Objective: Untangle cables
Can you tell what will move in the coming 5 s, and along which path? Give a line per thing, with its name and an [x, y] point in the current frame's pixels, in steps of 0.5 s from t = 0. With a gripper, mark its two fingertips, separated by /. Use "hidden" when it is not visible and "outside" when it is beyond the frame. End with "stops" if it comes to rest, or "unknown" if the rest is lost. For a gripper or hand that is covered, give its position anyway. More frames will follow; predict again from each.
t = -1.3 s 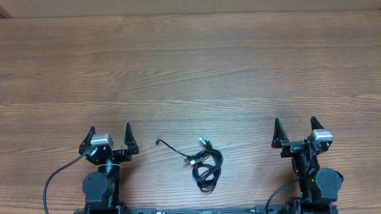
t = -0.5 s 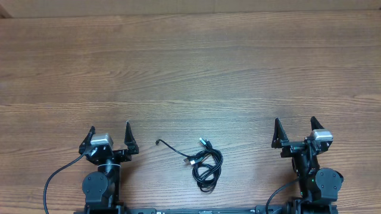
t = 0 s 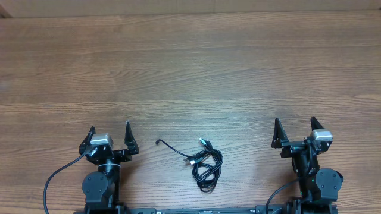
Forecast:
robot's left gripper: [96, 128]/[127, 124] [96, 128]/[127, 124] [96, 128]/[127, 124] [96, 128]/[127, 124] [94, 129]/[127, 126] [92, 115]/[128, 115] [127, 97]/[158, 106] [184, 106]/[201, 130] [197, 119]/[212, 140] [202, 139]/[212, 159] [194, 147]/[203, 165]

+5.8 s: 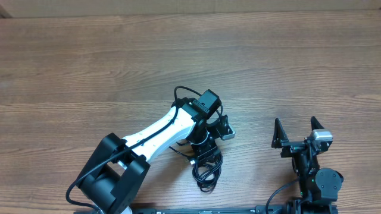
black cable bundle: [204, 165] [206, 165] [217, 158] [230, 142] [230, 148] [231, 137] [223, 142] [213, 147] [214, 157] [232, 139] [239, 135]
robot's left gripper: [207, 148]/[214, 162] [212, 152]/[213, 154] [219, 144]/[219, 144] [232, 124]/[232, 124] [236, 130]/[236, 130] [236, 119]/[236, 119] [228, 123]/[228, 123] [217, 127]/[217, 127] [218, 141]/[218, 141] [238, 118]/[238, 118] [249, 114]/[249, 114]
robot's right gripper: [279, 120]/[311, 118] [279, 120]/[311, 118] [279, 120]/[311, 118] [279, 120]/[311, 118] [278, 120]/[309, 118] [265, 128]/[293, 119] [270, 120]/[299, 114] [267, 118]/[294, 113] [259, 124]/[283, 115] [254, 129]/[274, 115] [258, 127]/[267, 120]

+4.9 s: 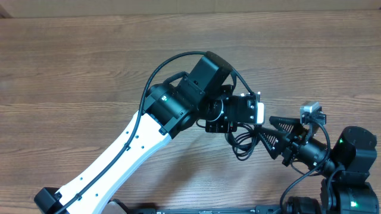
black cable bundle: [239, 134] [242, 137] [242, 136] [239, 132] [235, 131] [238, 119] [247, 123] [245, 124] [245, 121] [248, 126] [248, 126]
robot's left gripper: [245, 116]/[245, 116] [249, 116]/[249, 116] [244, 121]/[244, 121] [242, 123]/[242, 123] [240, 120]/[240, 120] [241, 107]/[241, 107] [252, 114]/[252, 114] [249, 108]/[249, 108] [245, 101]/[246, 101] [252, 109]/[252, 109] [252, 112]/[252, 112]
robot's right gripper: [257, 128]/[269, 119] [262, 124]/[263, 123] [265, 121]/[265, 121] [285, 116]/[286, 116] [260, 122]/[283, 117] [260, 122]/[283, 115] [267, 114]/[291, 116] [266, 110]/[288, 116] [254, 117]/[274, 112] [259, 116]/[267, 113] [262, 115]/[262, 115]

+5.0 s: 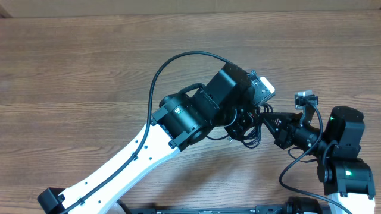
black cable bundle: [248, 126] [248, 123] [260, 119] [256, 140] [253, 140] [253, 140] [253, 140] [253, 140] [253, 139] [255, 127] [248, 116]
robot's left gripper: [252, 112]/[252, 112] [254, 119]/[255, 119] [269, 146]/[269, 146] [267, 141]/[267, 141] [245, 120]/[246, 121] [228, 105]/[232, 110] [227, 102]/[231, 107] [223, 98]/[227, 102] [208, 85]/[232, 107] [213, 89]/[235, 111] [221, 102]/[238, 128]
robot's right gripper: [262, 115]/[262, 115] [267, 113]/[267, 113] [270, 112]/[270, 112] [269, 112]/[270, 112] [268, 110]/[284, 117] [260, 126]/[278, 137] [269, 134]/[290, 147] [260, 137]/[280, 149] [261, 138]/[276, 146] [266, 136]/[266, 136] [255, 118]/[256, 118]

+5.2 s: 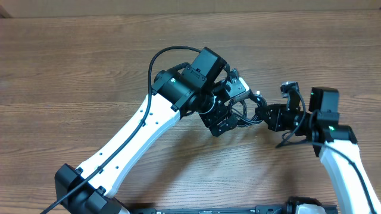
black cable bundle: [245, 112] [247, 114] [249, 117] [245, 116] [242, 106] [253, 99] [257, 102] [253, 95] [252, 88] [257, 87] [258, 90]
robot's left gripper: [218, 101]/[234, 127] [231, 102]/[245, 130] [239, 111]/[243, 120] [239, 112]/[239, 113] [231, 103]/[231, 103] [249, 95]/[249, 95] [255, 97]/[255, 97] [250, 91]/[250, 91] [240, 82]/[240, 82] [249, 79]/[249, 79] [251, 81]/[251, 81]
robot's right gripper: [259, 110]/[259, 110] [264, 111]/[264, 111] [264, 114]/[264, 114] [258, 120]/[269, 115] [266, 114]/[283, 117] [268, 108]/[284, 116] [265, 107]/[280, 116] [259, 108]/[274, 114] [263, 106]/[274, 115] [270, 94]/[272, 102] [271, 97]/[271, 97]

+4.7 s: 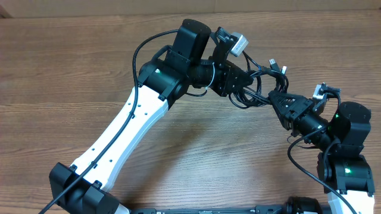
black cable bundle: [259, 87] [257, 92] [255, 97] [260, 102] [264, 106] [258, 108] [237, 103] [238, 103] [238, 101] stops
robot's left gripper: [251, 81]/[251, 81] [251, 81]/[251, 81] [247, 92]/[247, 92] [244, 93]/[244, 93] [269, 110]/[269, 110] [254, 98]/[254, 99] [233, 94]/[233, 95] [235, 95]/[235, 95] [234, 89]/[234, 90] [233, 86]/[233, 87] [235, 91]/[236, 91]
robot's right gripper: [271, 95]/[272, 99] [271, 97]/[271, 97] [267, 106]/[267, 106] [266, 113]/[266, 113] [266, 121]/[266, 122] [261, 108]/[272, 126] [262, 109]/[275, 124] [260, 108]/[274, 123] stops

